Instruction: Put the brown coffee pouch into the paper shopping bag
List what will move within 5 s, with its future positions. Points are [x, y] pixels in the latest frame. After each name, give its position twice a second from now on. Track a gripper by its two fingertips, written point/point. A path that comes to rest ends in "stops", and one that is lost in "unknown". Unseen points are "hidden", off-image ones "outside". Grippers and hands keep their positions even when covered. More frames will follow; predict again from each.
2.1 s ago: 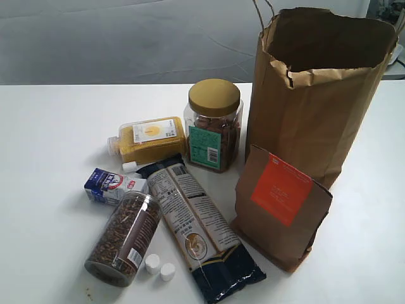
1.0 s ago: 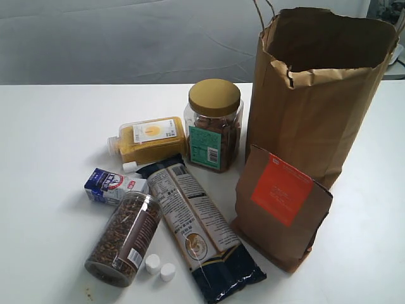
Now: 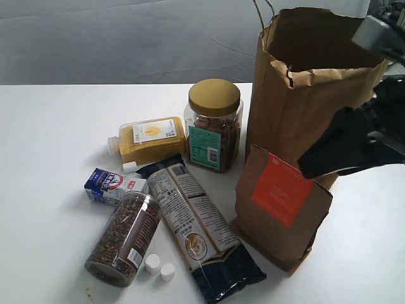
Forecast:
brown coffee pouch with orange label: [282, 208] [282, 208] [278, 192] [252, 116] [275, 58] [300, 24] [326, 5] [316, 16] hidden hidden hidden
brown paper shopping bag: [315, 98] [315, 98] [316, 98] [321, 96] [321, 96] [321, 97] [322, 97] [325, 99] [331, 104] stops
black robot gripper: [304, 174]/[300, 162] [289, 181]/[314, 177] [284, 181]/[291, 172] [263, 108]/[275, 106] [288, 27]/[299, 27] [297, 0]/[309, 0] outside outside outside [350, 11]/[356, 3] outside

